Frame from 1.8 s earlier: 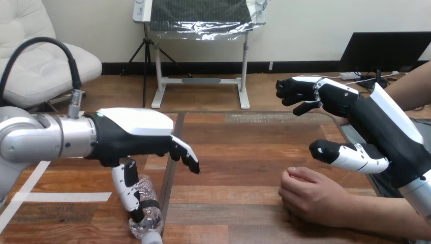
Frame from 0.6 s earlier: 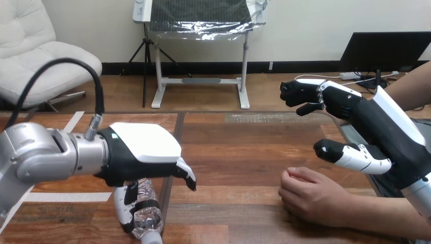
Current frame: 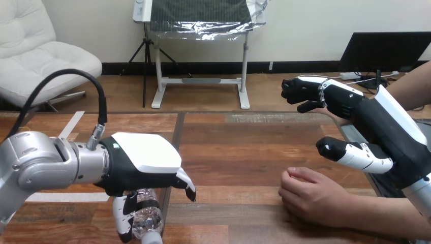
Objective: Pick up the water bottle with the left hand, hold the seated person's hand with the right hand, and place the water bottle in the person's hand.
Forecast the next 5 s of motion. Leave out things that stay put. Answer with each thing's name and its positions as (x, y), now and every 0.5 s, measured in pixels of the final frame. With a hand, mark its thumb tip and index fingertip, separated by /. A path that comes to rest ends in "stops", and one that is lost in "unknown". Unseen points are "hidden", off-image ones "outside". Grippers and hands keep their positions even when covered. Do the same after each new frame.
clear water bottle: (145, 210) (145, 210) (145, 210) (145, 210) (145, 210) (145, 210) (145, 211) (146, 211) (145, 210) (141, 211) (137, 211)
left robot hand: (126, 241)/(193, 200) (127, 242)/(194, 202) (126, 243)/(195, 205) (123, 243)/(190, 208) (119, 243)/(183, 210) (118, 243)/(178, 214) (120, 242)/(174, 213) (127, 240)/(172, 211) (135, 239)/(172, 211) (133, 240)/(170, 210) (130, 241)/(169, 208)
right robot hand: (318, 144)/(283, 85) (317, 142)/(284, 84) (317, 142)/(284, 84) (316, 140)/(284, 84) (318, 139)/(285, 83) (319, 138)/(286, 82) (320, 138)/(286, 82) (320, 138)/(286, 81) (321, 138)/(287, 81) (324, 136)/(289, 79) (327, 133)/(291, 77)

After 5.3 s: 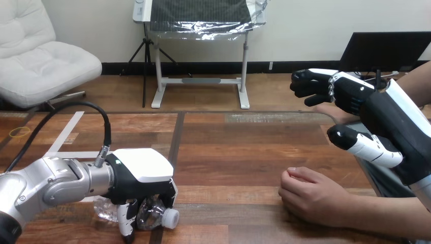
clear water bottle: (134, 211) (134, 211) (134, 211) (134, 211) (135, 210) (137, 211) (139, 212) (142, 211) (152, 205) (167, 189) (176, 165)
left robot hand: (129, 242)/(168, 208) (127, 242)/(168, 208) (123, 238)/(166, 205) (123, 232)/(164, 200) (129, 230)/(159, 198) (134, 232)/(158, 198) (138, 234)/(160, 199) (143, 233)/(162, 197) (155, 224)/(168, 189) (178, 204)/(182, 171) (191, 178)/(187, 144)
right robot hand: (329, 132)/(292, 76) (330, 131)/(294, 75) (329, 132)/(294, 75) (331, 131)/(293, 75) (331, 131)/(293, 74) (331, 130)/(293, 74) (331, 130)/(293, 74) (330, 131)/(293, 74) (329, 131)/(293, 74) (323, 134)/(291, 77) (316, 139)/(290, 84)

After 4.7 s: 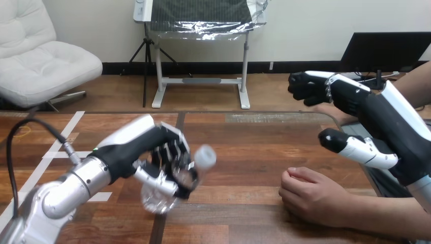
clear water bottle: (174, 182) (177, 154) (178, 134) (175, 134) stops
left robot hand: (187, 195)/(188, 164) (194, 167)/(186, 131) (196, 148)/(180, 109) (194, 147)/(174, 107) (193, 148)/(170, 106) stops
right robot hand: (320, 136)/(290, 78) (313, 141)/(290, 88) (307, 144)/(291, 95) (308, 150)/(296, 101) (310, 157)/(303, 107) (314, 172)/(309, 118) (318, 190)/(310, 136) (329, 200)/(319, 150) (340, 204)/(329, 155) (344, 213)/(332, 161) (348, 221)/(335, 168)

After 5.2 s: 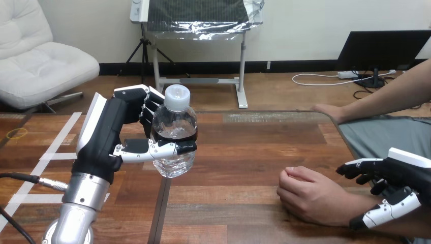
right robot hand: (350, 224)/(337, 171) (358, 230)/(338, 176) (366, 237)/(340, 182) (374, 243)/(342, 187) (372, 243)/(343, 190) (369, 243)/(345, 191) (364, 243)/(346, 192) (354, 240)/(345, 190) (348, 235)/(344, 188) (345, 229)/(344, 187) (342, 224)/(343, 185)

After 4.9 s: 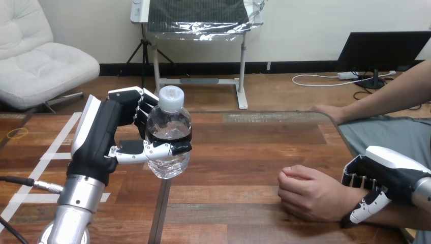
right robot hand: (343, 224)/(343, 185) (341, 223)/(342, 184) (341, 222)/(342, 183) (342, 224)/(343, 183) (344, 224)/(344, 183) (345, 225)/(344, 183) (345, 225)/(344, 183) (340, 223)/(344, 182) (333, 221)/(344, 180) (332, 224)/(342, 179) (332, 224)/(341, 178)

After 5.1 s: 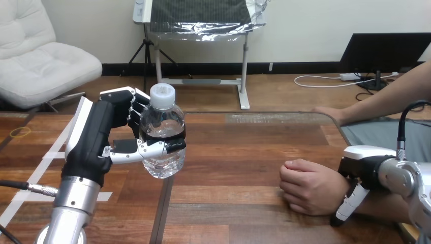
right robot hand: (332, 224)/(341, 178) (333, 224)/(341, 177) (332, 223)/(341, 176) (332, 221)/(341, 176) (336, 222)/(342, 176) (341, 223)/(343, 175) (347, 225)/(345, 174) stops

